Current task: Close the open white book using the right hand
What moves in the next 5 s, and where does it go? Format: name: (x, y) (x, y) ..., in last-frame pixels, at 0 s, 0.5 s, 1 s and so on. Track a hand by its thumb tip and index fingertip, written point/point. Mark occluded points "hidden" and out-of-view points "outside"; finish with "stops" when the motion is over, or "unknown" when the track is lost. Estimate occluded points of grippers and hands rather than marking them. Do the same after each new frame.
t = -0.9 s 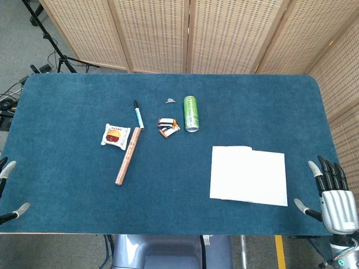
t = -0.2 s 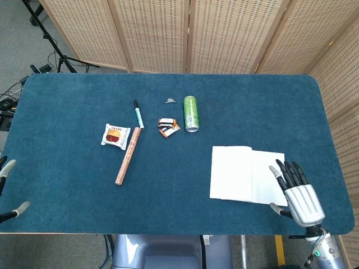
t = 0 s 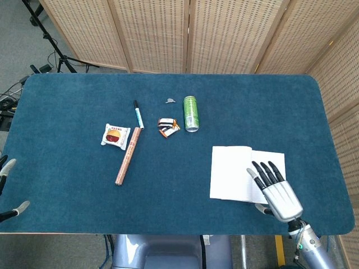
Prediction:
white book with yellow-striped cover: (248, 175) (248, 175) (248, 175) (248, 175) (248, 175) (248, 175) (248, 175) (248, 175) (249, 172) (252, 168) (260, 163)
right robot hand: (255, 204)/(247, 169) (236, 204)/(221, 173) (233, 199)/(216, 170) (232, 199)/(217, 171) (232, 199)/(217, 172) (232, 198)/(217, 173) (231, 196)/(217, 174) (231, 195)/(217, 174) (232, 193)/(220, 176) (235, 189)/(228, 168) (245, 183)/(243, 158)

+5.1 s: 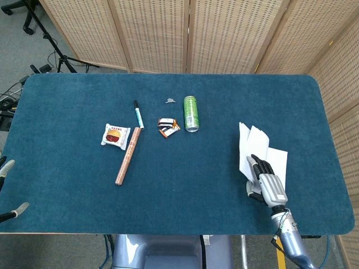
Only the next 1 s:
white book with yellow-striped cover: (263, 162) (269, 160) (274, 159)
right robot hand: (248, 182)/(247, 157) (257, 184)/(264, 159) (273, 184)/(293, 156)

